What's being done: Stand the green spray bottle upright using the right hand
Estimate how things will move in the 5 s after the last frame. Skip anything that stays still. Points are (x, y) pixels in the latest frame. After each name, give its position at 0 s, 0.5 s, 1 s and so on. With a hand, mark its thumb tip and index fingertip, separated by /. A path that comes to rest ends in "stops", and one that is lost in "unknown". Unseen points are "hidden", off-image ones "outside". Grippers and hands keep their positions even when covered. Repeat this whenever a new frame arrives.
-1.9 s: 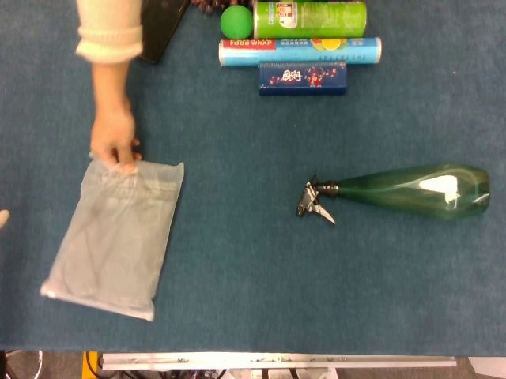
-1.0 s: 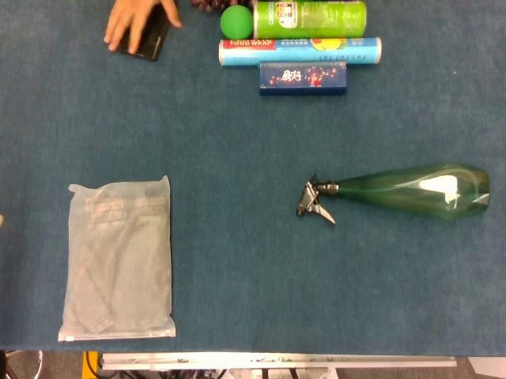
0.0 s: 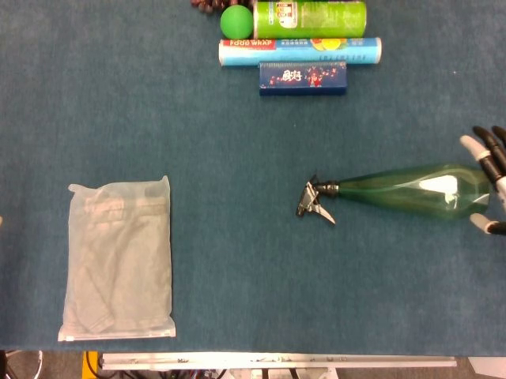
green spray bottle: (407, 192) (407, 192) (410, 188) (412, 179) (413, 177) (413, 177) (413, 177) (413, 177) (415, 176) (408, 170) (387, 161)
right robot hand: (473, 217)/(463, 139) (439, 217)/(416, 144) (433, 213)/(410, 141) (452, 195)/(435, 119) (439, 206)/(413, 133) (418, 206)/(381, 138) (407, 209)/(365, 144) (402, 208)/(366, 154) (401, 206)/(374, 161) (393, 198)/(374, 155) (373, 187)/(366, 140)

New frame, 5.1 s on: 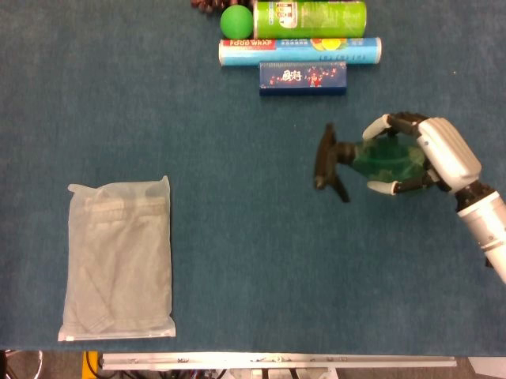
green spray bottle: (382, 159) (400, 147) (410, 139) (413, 134) (413, 139) (416, 145) stops
right robot hand: (369, 185)/(364, 137) (386, 169)/(391, 119) (397, 158)/(406, 111) (401, 151)/(409, 107) (400, 156)/(407, 112) (403, 166)/(410, 109) (405, 171)/(427, 89) (407, 178)/(433, 87) (418, 180)/(446, 84) (464, 179)/(489, 84) outside

